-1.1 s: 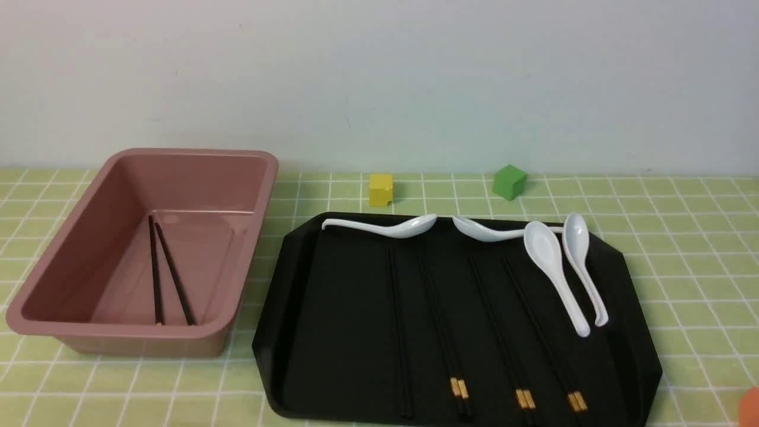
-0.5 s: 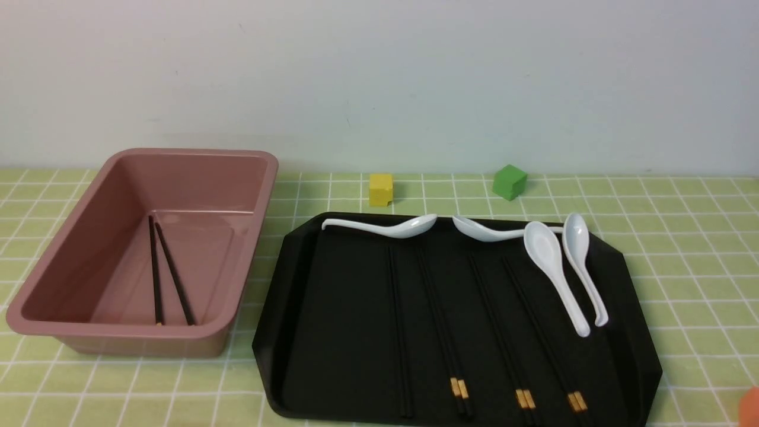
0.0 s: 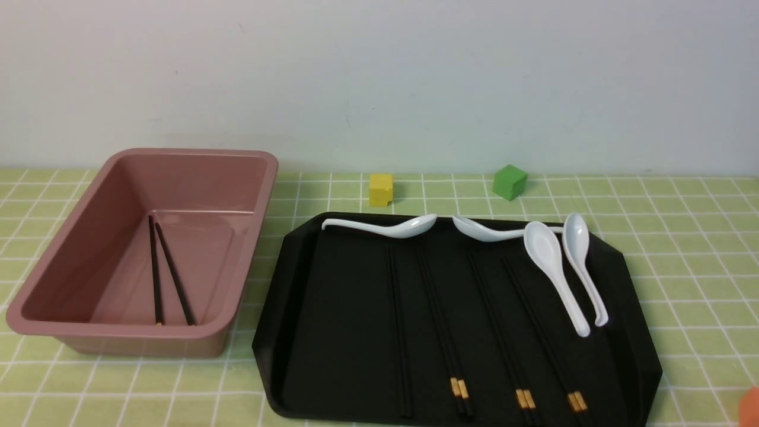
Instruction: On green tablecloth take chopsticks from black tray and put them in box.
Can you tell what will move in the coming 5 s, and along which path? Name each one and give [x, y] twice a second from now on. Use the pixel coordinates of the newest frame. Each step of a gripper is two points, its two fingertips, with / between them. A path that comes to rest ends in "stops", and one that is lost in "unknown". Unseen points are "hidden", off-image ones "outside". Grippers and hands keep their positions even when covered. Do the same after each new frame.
black chopstick: [397, 331] [397, 331] [397, 331] [397, 331] [397, 331] [397, 331] [397, 331] [383, 272] [177, 218] [192, 269] [192, 269]
black chopstick: [402, 331] [402, 331] [402, 331] [402, 331] [402, 331] [402, 331] [402, 331] [388, 272] [182, 218] [206, 268] [206, 268]
robot's left gripper: outside outside [51, 384]/[49, 381] outside [314, 361]/[321, 358] [383, 341]/[413, 333] [388, 358]/[415, 352] [386, 294]/[395, 292] [159, 212]/[169, 209] [174, 254]/[198, 249] [117, 217]/[117, 217]

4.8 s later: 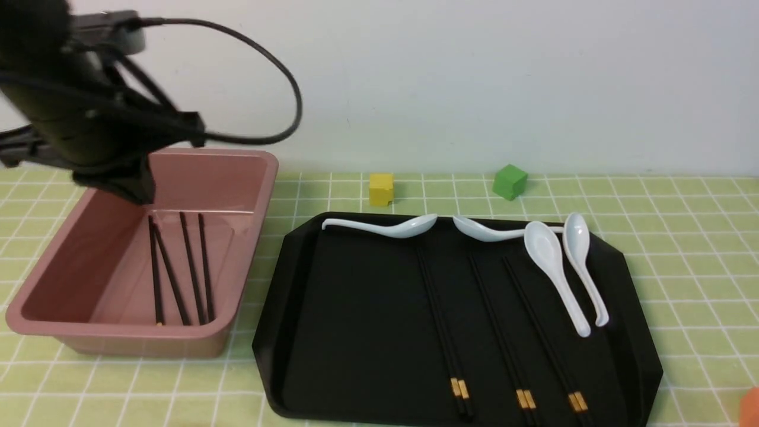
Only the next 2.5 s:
robot's left gripper: [148, 196]/[148, 196] [81, 303]/[81, 303] [80, 335]/[80, 335] [46, 357]/[46, 357] outside outside

